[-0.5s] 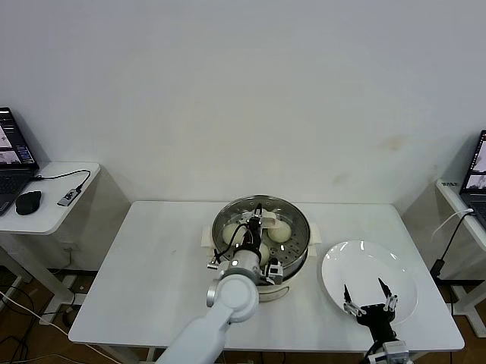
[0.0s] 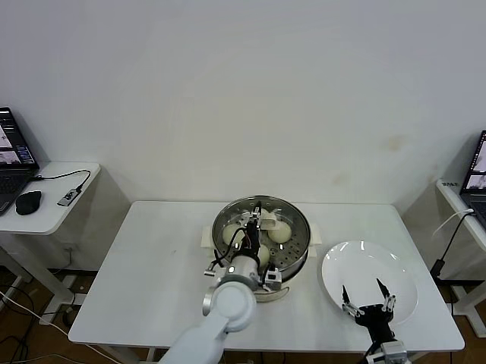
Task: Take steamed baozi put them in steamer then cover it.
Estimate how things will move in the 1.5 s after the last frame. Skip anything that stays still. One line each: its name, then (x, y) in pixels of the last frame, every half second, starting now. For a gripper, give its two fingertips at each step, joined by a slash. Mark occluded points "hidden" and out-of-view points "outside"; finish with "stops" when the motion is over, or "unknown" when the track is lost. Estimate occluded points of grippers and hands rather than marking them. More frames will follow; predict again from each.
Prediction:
robot's left gripper: (261, 201)/(262, 211) (238, 208)/(248, 231) (178, 248)/(210, 265) (149, 279)/(183, 284)
robot's right gripper: (377, 279)/(344, 284) (377, 282)/(344, 287) (372, 280)/(339, 287) (363, 288)/(331, 296)

